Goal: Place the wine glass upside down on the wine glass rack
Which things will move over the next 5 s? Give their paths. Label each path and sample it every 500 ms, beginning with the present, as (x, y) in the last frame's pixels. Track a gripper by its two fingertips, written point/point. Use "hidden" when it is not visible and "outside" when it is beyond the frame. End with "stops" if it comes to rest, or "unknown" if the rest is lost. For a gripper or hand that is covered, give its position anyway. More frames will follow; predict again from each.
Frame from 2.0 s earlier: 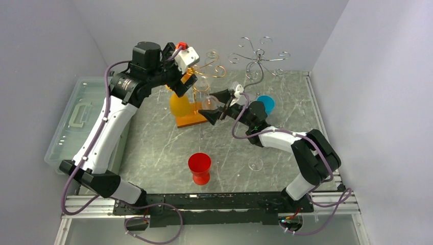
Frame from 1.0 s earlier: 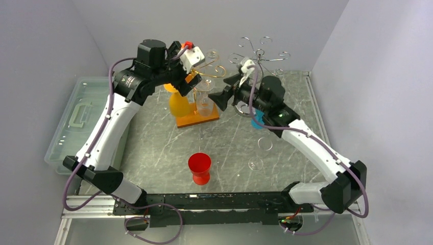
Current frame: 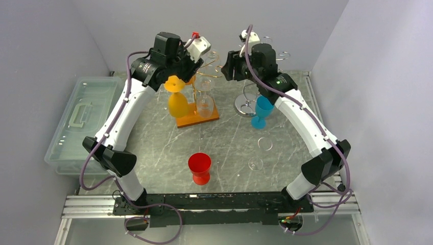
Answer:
clear wine glass: (205, 98) (205, 98) (205, 98) (204, 99) (203, 100) (195, 105) (190, 107) (185, 108) stops
yellow wine glass: (177, 97) (177, 97) (177, 97) (176, 98) (175, 98) (170, 99) (166, 99) (163, 98) stops
slim clear glass: (212, 65) (212, 65) (212, 65) (212, 66) (213, 67) (214, 71) (214, 75) (214, 79) stops
robot's left gripper: (189, 65)/(196, 73) (188, 65)/(193, 71) (192, 67)/(195, 71) (191, 67)/(194, 70) (191, 69)/(194, 71) (189, 72)/(191, 74) (189, 74)/(190, 76) (185, 76)/(187, 78) (185, 75)/(187, 77) (181, 68)/(187, 75) (167, 67)/(182, 82)
robot's right gripper: (222, 69)/(234, 67) (222, 71)/(229, 70) (220, 71)/(224, 71) (221, 72)/(223, 72) (220, 74)/(223, 74) (216, 82)/(219, 82) (213, 88)/(216, 88) (207, 94)/(210, 94) (206, 114)/(225, 110) (236, 103)/(255, 104) (256, 124)/(272, 126)

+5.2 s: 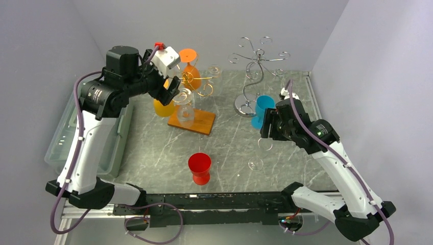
red wine glass: (200, 169) (200, 169) (200, 169) (200, 169) (200, 169) (200, 169) (209, 148) (226, 111) (219, 97) (213, 94) (207, 97)
robot's left gripper: (164, 74)/(179, 91) (164, 82)/(179, 98) (163, 82)/(178, 98) (161, 82)/(176, 99) (161, 82)/(175, 99) (160, 82)/(175, 100) (159, 81)/(175, 99) (167, 82)/(181, 101) (182, 88)/(192, 105) (189, 86)/(194, 92) (190, 74)/(190, 74)
robot's right gripper: (262, 131)/(277, 132) (265, 132)/(279, 133) (271, 106)/(283, 109) (270, 104)/(280, 107) (231, 119)/(242, 116) (206, 155)/(216, 146) (212, 156)/(213, 155) (242, 101)/(243, 100) (234, 88)/(234, 87) (230, 85)/(230, 85) (221, 110)/(238, 95)

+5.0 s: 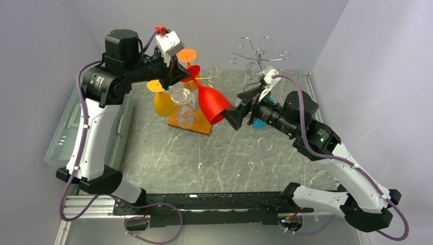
red wine glass: (208, 97) (202, 95) (199, 95) (214, 99) (225, 97) (221, 97) (212, 99) (206, 99) (208, 99) stops
robot's left gripper: (191, 75)/(191, 75) (185, 69)/(185, 69) (189, 73)/(189, 73) (187, 57)/(194, 86) (177, 61)/(187, 91) (173, 68)/(183, 96) (168, 66)/(181, 93) (165, 69)/(178, 95) (166, 69)/(180, 92) (166, 66)/(181, 88) (166, 64)/(181, 86)
robot's right gripper: (220, 109)/(237, 94) (223, 117)/(237, 96) (195, 113)/(205, 95) (208, 112)/(218, 101) (223, 110)/(235, 103) (215, 107)/(227, 100) (207, 109)/(218, 101) (202, 111)/(211, 101) (203, 117)/(211, 104) (203, 114)/(211, 102) (204, 110)/(213, 98)

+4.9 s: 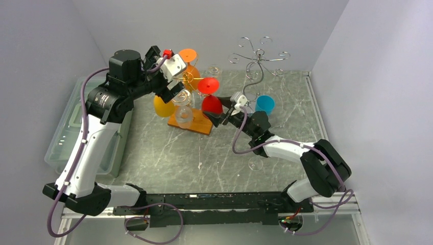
red wine glass: (211, 99) (210, 100) (208, 101) (208, 101) (208, 101) (208, 101) (208, 100) (206, 98) (205, 97) (200, 93) (193, 88)
clear wine glass: (183, 108) (183, 108) (183, 109) (183, 109) (183, 109) (183, 109) (182, 108) (180, 106) (178, 104) (174, 96) (168, 83)
gold rack with wooden base: (190, 95) (190, 95) (190, 95) (190, 95) (190, 95) (190, 95) (190, 94) (189, 92) (188, 91) (189, 86) (189, 79)
yellow wine glass: (162, 97) (162, 97) (162, 97) (162, 97) (162, 97) (162, 97) (161, 95) (160, 92) (159, 90) (161, 80) (162, 67)
orange wine glass: (190, 70) (190, 70) (190, 70) (190, 70) (190, 70) (190, 70) (190, 69) (190, 67) (190, 65) (195, 60) (200, 54)
slim clear glass: hidden hidden hidden hidden (167, 70) (167, 70) (167, 69) (167, 66) (167, 64) (172, 57) (178, 48)
robot's left gripper: (166, 64)/(181, 86) (166, 64)/(181, 86) (165, 64)/(180, 86) (160, 65)/(177, 87) (154, 110)/(166, 132) (168, 148)/(168, 152) (176, 148)/(176, 148) (179, 140)/(179, 140) (181, 127)/(181, 127) (181, 118)/(181, 118) (177, 105)/(177, 105)
robot's right gripper: (204, 110)/(213, 98) (203, 112)/(214, 100) (204, 115)/(218, 101) (207, 133)/(214, 127) (211, 142)/(215, 140) (208, 137)/(211, 137) (210, 138)/(211, 138) (209, 135)/(209, 135) (206, 133)/(206, 133) (203, 127)/(203, 127) (202, 118)/(202, 118)

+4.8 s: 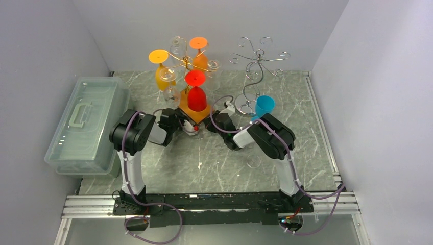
red wine glass: (196, 91) (188, 83) stops
clear wine glass: (170, 89) (164, 75) (164, 74) (164, 74) (164, 74) (164, 74) (164, 74) (164, 74) (164, 74) (164, 74) hidden
clear champagne flute: (258, 151) (258, 151) (258, 151) (258, 151) (258, 151) (258, 151) (258, 151) (258, 151) (250, 136) (240, 119) (234, 113)
gold rack with wooden base: (190, 82) (185, 73) stops
yellow wine glass: (163, 70) (160, 60) stops
slim clear glass: (212, 76) (206, 69) stops
robot's left gripper: (179, 110)/(179, 110) (175, 99)/(175, 99) (170, 110)/(169, 111) (172, 129)/(171, 138) (170, 110)/(178, 129) (167, 103)/(179, 121) (169, 112)/(181, 127) (172, 112)/(184, 126) (177, 113)/(187, 127) (189, 115)/(197, 127) (198, 113)/(205, 121)
robot's right gripper: (204, 120)/(204, 120) (199, 114)/(199, 114) (201, 116)/(203, 117) (197, 116)/(204, 115) (220, 101)/(239, 98) (259, 106)/(280, 109) (266, 131)/(279, 133) (261, 144)/(272, 146) (265, 142)/(266, 142) (260, 114)/(261, 114) (251, 105)/(251, 105)

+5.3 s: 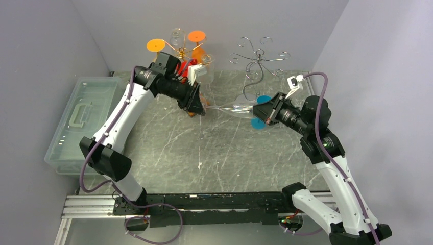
clear champagne flute: (231, 110) (216, 120) (203, 130) (206, 127) (211, 121) (221, 114) (251, 98) (250, 95) (251, 92) (252, 89) (252, 87)
robot's left gripper: (204, 113)/(205, 114) (197, 103)/(197, 104) (182, 108)/(182, 109) (184, 97)/(185, 99) (191, 96)/(191, 98) (195, 75)/(199, 102) (190, 84)/(199, 108) (190, 86)/(199, 110) stops
robot's right gripper: (248, 107)/(249, 107) (244, 120)/(257, 117) (247, 119)/(261, 112) (208, 128)/(219, 117) (198, 141)/(208, 130) (215, 131)/(224, 124) (243, 112)/(253, 108) (242, 107)/(252, 105) (244, 101)/(253, 101) (242, 95)/(251, 95) (236, 97)/(245, 94)

